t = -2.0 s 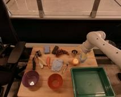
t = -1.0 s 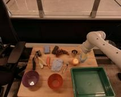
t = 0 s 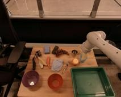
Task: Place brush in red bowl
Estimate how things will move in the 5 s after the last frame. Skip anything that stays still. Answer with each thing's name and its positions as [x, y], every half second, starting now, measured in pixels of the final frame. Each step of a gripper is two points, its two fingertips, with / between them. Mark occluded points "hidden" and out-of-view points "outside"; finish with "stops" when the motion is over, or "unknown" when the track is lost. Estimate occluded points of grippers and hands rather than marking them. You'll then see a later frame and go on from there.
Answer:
robot's right gripper: [82, 60]/[78, 50] [81, 57]/[75, 48] [72, 56]/[64, 47] [69, 56]/[61, 48] [67, 56]/[58, 48] [55, 55]/[46, 48] [45, 56]/[36, 50] [45, 56]/[35, 50] [40, 58]/[29, 53] [37, 63]/[28, 58] [38, 65]/[28, 60]

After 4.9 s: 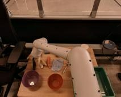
black-handled brush: [36, 59] [36, 59] [37, 59] [37, 59] [37, 59] [39, 58] [41, 53] [46, 53] [50, 60] [52, 64] [52, 65]
robot's right gripper: [38, 65]/[28, 60] [38, 67]/[29, 62] [36, 66]/[32, 64] [34, 65]/[34, 65] [34, 66]/[34, 65] [35, 62]/[35, 61] [36, 54]/[35, 54] [43, 54]/[43, 53] [49, 60]/[48, 60] [52, 64]/[52, 63] [52, 64]/[51, 63]

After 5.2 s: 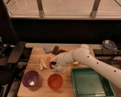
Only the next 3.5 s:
black-handled brush: [52, 65] [54, 65] [56, 69] [57, 75] [59, 77] [59, 77] [59, 76] [58, 75]
robot's right gripper: [52, 64]/[51, 63] [54, 65]/[54, 64] [56, 68]/[55, 68] [57, 74]/[56, 73] [59, 77]/[59, 76] [61, 80]/[58, 71] [62, 81]/[57, 67] [61, 78]/[56, 64]

